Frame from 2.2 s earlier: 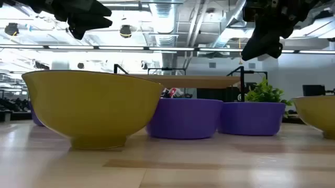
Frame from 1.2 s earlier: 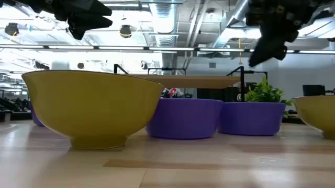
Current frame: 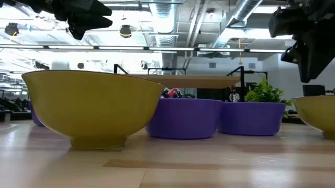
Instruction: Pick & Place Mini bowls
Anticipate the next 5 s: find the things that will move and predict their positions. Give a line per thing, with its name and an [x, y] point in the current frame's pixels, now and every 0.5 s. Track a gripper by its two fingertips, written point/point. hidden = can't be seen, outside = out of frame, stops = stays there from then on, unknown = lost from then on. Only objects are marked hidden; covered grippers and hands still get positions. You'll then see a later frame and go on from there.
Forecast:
robot's right gripper: [311, 81]/[305, 84] [318, 91]/[310, 94] [321, 104]/[313, 107] [330, 124]/[321, 124] [330, 119]/[321, 120] [329, 115]/[319, 117] [325, 111]/[315, 113] [324, 111]/[315, 113] [318, 111]/[312, 112] [322, 110]/[315, 112] [320, 111]/[315, 112]

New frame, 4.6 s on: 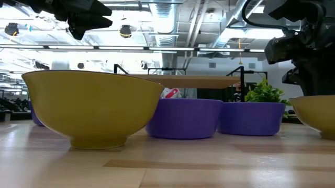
yellow mini bowl: [330, 115] [330, 115] [332, 115] [325, 95] [272, 71] [220, 52] [182, 57] [170, 65] [165, 70] [164, 71] [164, 67]
robot's left gripper: [113, 19]/[111, 9] [113, 20]/[111, 9] [113, 19]/[111, 9] [113, 19]/[111, 8] [116, 5]/outside outside outside [137, 15]/[138, 9] [135, 49]/[141, 42] [144, 60]/[151, 54] [145, 59]/[152, 52]
robot's right gripper: [322, 110]/[315, 112] [318, 111]/[315, 112] [318, 110]/[318, 111] [310, 84]/[310, 84] [276, 55]/[276, 55] [219, 56]/[219, 56] [188, 62]/[188, 62] [180, 70]/[180, 70] [177, 70]/[177, 70] stops

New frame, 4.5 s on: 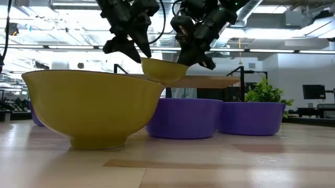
yellow mini bowl: [164, 71] [164, 67] [163, 64] [163, 60] [161, 65] [155, 67] [155, 61] [154, 43] [154, 23] [153, 26] [148, 50]
robot's left gripper: [144, 60]/[151, 54] [145, 59]/[152, 52] [145, 59]/[152, 52] [145, 57]/[149, 52] [143, 63]/[144, 62] [142, 63]/[143, 63] [142, 61]/[143, 61] [142, 48]/[143, 48] [139, 31]/[139, 30] [143, 27]/[143, 27] [140, 54]/[140, 54]
robot's right gripper: [176, 69]/[176, 69] [176, 69]/[176, 69] [176, 66]/[176, 66] [175, 65]/[175, 65] [175, 64]/[175, 64] [172, 59]/[173, 62] [172, 54]/[175, 60] [183, 19]/[184, 26] [201, 14]/[201, 19] [213, 28]/[215, 32] [213, 27]/[215, 32]

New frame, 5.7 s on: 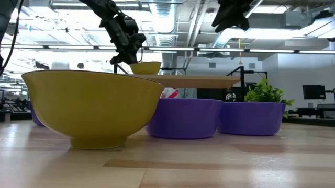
robot's left gripper: [138, 70]/[138, 70] [137, 70]/[138, 69] [135, 71]/[138, 69] [134, 69]/[139, 64] [130, 48]/[134, 43] [134, 36]/[137, 28] outside [104, 10]/outside [98, 9]/outside [128, 18]/[127, 9] [115, 51]/[117, 44]
robot's right gripper: [213, 27]/[215, 32] [213, 29]/[216, 33] [213, 29]/[216, 33] [213, 29]/[216, 33] [213, 29]/[216, 33] [189, 21]/[192, 26] outside/[159, 7] [226, 55]/[226, 59] [235, 44]/[234, 48] [199, 23]/[199, 29] [190, 20]/[191, 26]

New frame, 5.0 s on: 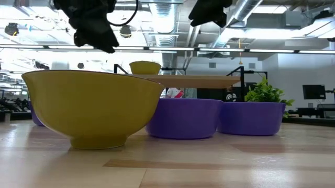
robot's left gripper: [115, 51]/[117, 44] [121, 45]/[124, 37] [126, 44]/[129, 34] [125, 38]/[127, 26] [121, 30]/[121, 15] [121, 22]/[121, 5] [135, 18]/outside [146, 1]/outside [108, 44]/[103, 23] [106, 66]/[100, 56] [106, 68]/[101, 58]
robot's right gripper: [190, 20]/[191, 26] [186, 21]/[187, 26] [172, 23]/[172, 28] [170, 39]/[170, 43] [174, 42]/[173, 46] [176, 43]/[175, 47] [201, 36]/[198, 41] [227, 13]/[224, 20] [248, 4]/[245, 13] outside/[252, 6] outside/[250, 4]

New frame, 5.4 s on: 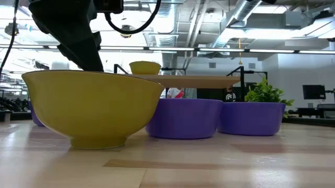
yellow mini bowl: [94, 107] [94, 107] [94, 107] [94, 107] [93, 107] [70, 101] [53, 91] [68, 52] hidden hidden [148, 8]
robot's left gripper: [102, 69]/[97, 58] [104, 67]/[102, 54] [98, 79]/[97, 67] [87, 89]/[85, 79] [83, 100]/[81, 90] [75, 97]/[73, 92] [70, 91]/[70, 90] [73, 79]/[73, 78] outside outside [135, 22]/[135, 22]
robot's right gripper: outside/[247, 1] outside/[247, 0] outside/[247, 0] outside/[247, 0] outside outside/[245, 0] outside/[244, 1] outside/[244, 1] outside/[244, 1] outside/[237, 4] [213, 22]/[214, 25]

